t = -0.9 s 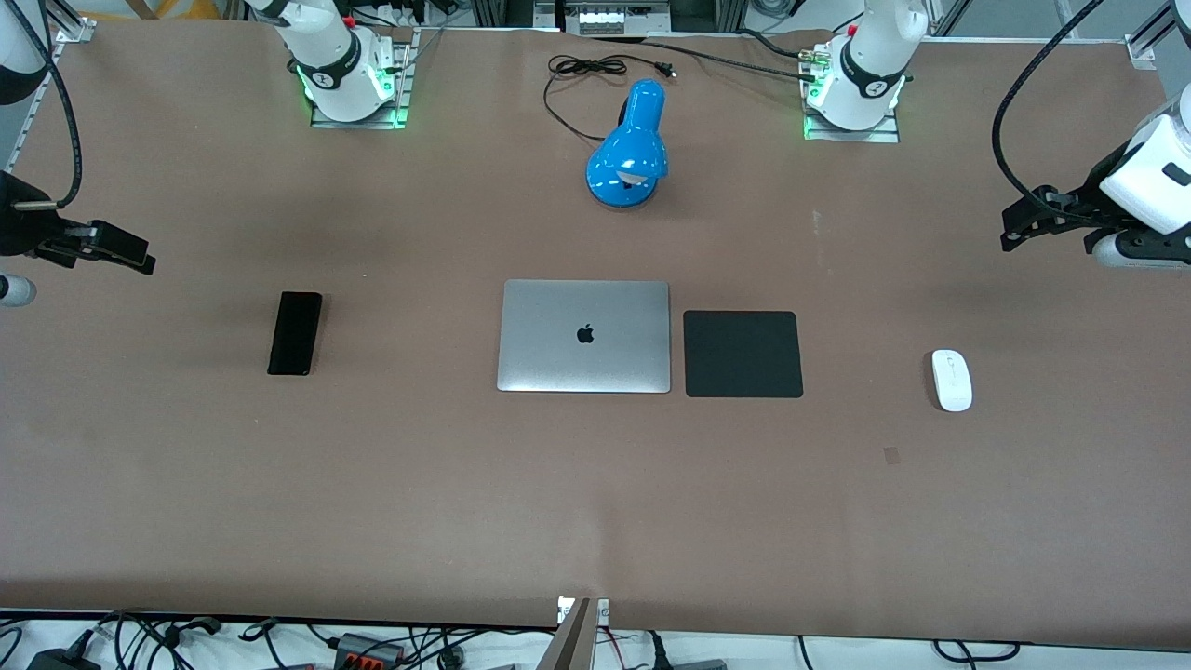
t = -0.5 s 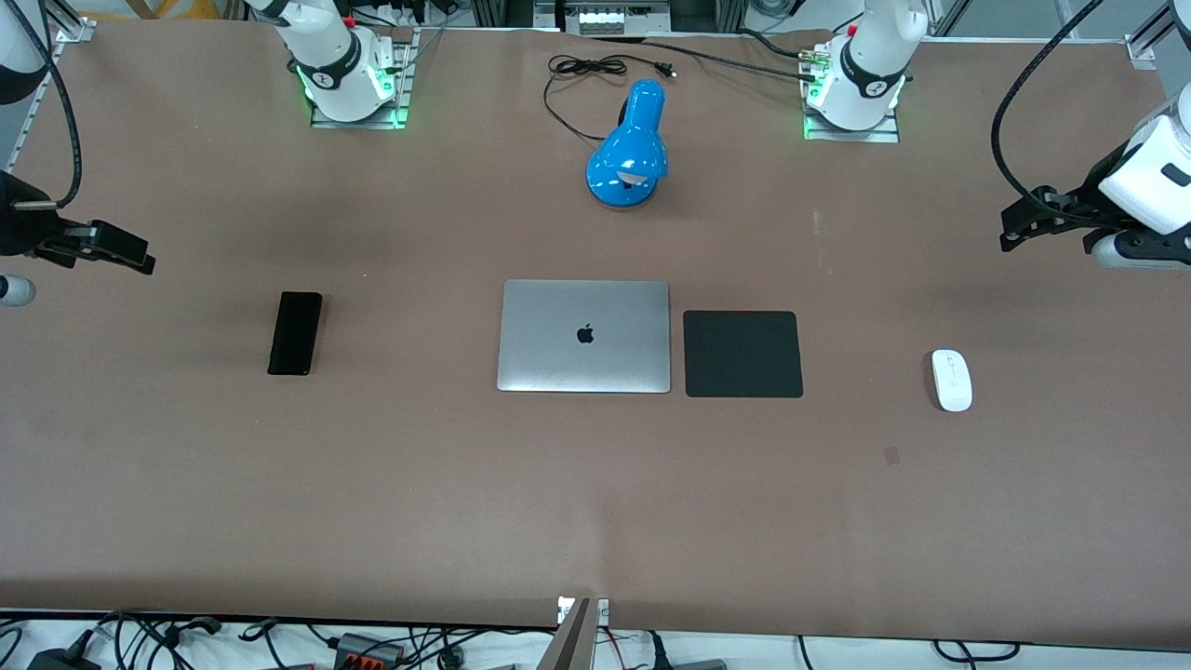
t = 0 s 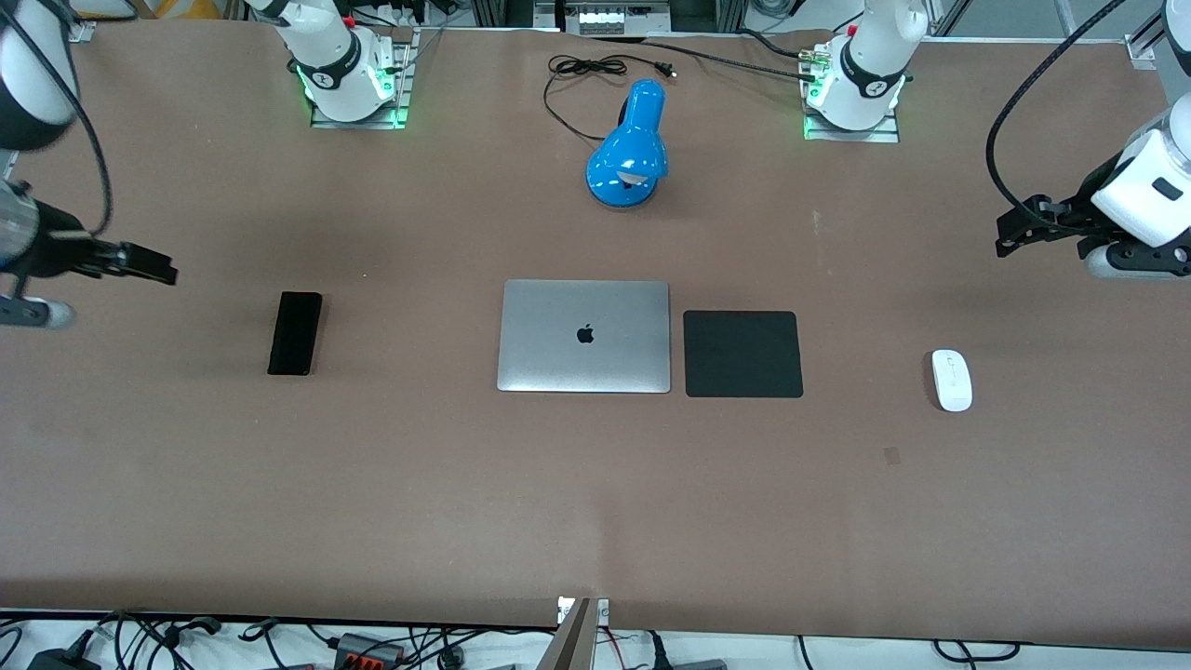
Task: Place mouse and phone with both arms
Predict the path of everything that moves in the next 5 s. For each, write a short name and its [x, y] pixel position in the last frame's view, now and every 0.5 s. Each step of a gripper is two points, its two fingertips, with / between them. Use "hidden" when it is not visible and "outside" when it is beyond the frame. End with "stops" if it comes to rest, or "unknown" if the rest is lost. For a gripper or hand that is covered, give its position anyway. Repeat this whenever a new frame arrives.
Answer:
black phone: [294, 333] [294, 333] [294, 333] [294, 333] [294, 333] [294, 333] [294, 333] [302, 335] [317, 338] [418, 332] [439, 336]
white computer mouse: [951, 380] [951, 380] [951, 380] [951, 380] [952, 381] [954, 382] [956, 384] [972, 375] [1004, 353] [929, 335] hidden
robot's left gripper: [1000, 251]/[1076, 254] [1009, 282]/[1074, 279] [983, 346]/[1038, 345] [946, 381]/[996, 384] [928, 387]/[976, 390] [932, 389]/[964, 391] [937, 392]/[969, 394] [943, 392]/[976, 394] [983, 365]/[1021, 370] [889, 344]/[928, 345] [754, 366]/[790, 364]
robot's right gripper: [106, 272]/[172, 278] [183, 328]/[239, 332] [252, 346]/[301, 347] [268, 346]/[316, 344] [276, 342]/[322, 340] [271, 342]/[317, 339] [272, 335]/[318, 332] [277, 335]/[314, 331] [292, 339]/[331, 336] [407, 331]/[446, 331] [432, 335]/[469, 335]

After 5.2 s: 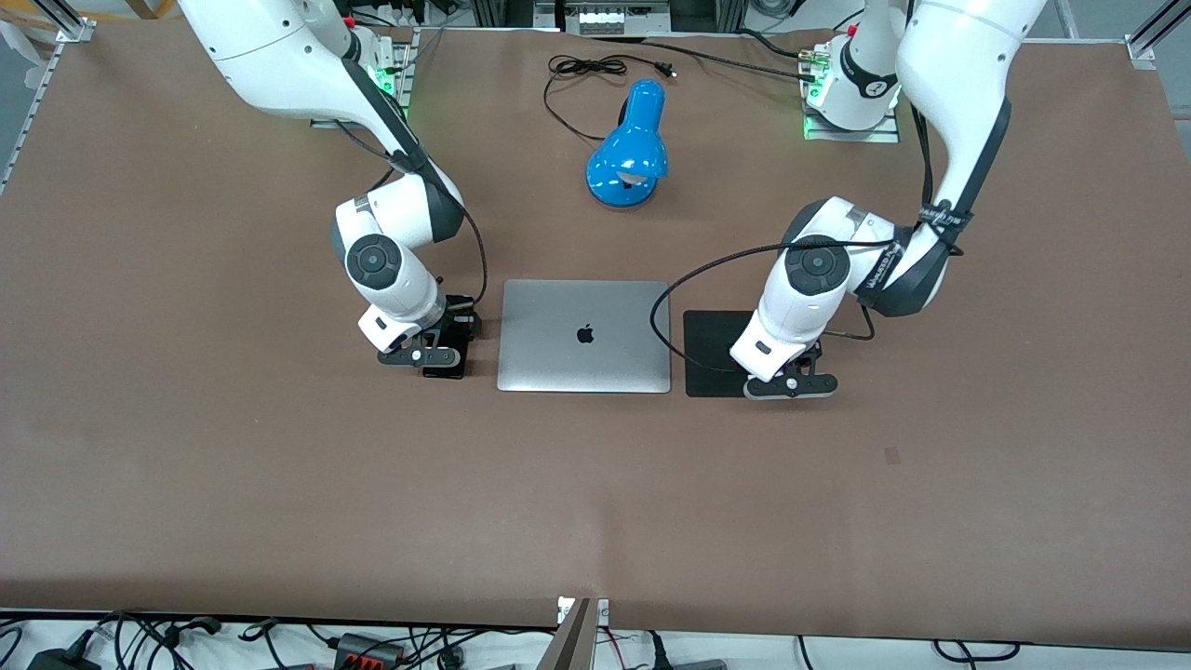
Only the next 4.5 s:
robot's left gripper: [744, 372]/[778, 370] [735, 368]/[767, 367] [730, 369]/[763, 368] [773, 372]/[829, 369] [876, 344]/[944, 347] [971, 302]/[1034, 307] [984, 253]/[1055, 264] [985, 247]/[1058, 254] stops
robot's right gripper: [430, 336]/[467, 336] [420, 340]/[462, 340] [344, 354]/[396, 357] [210, 330]/[271, 333] [85, 275]/[156, 279] [81, 265]/[154, 269] [64, 267]/[139, 271] stops

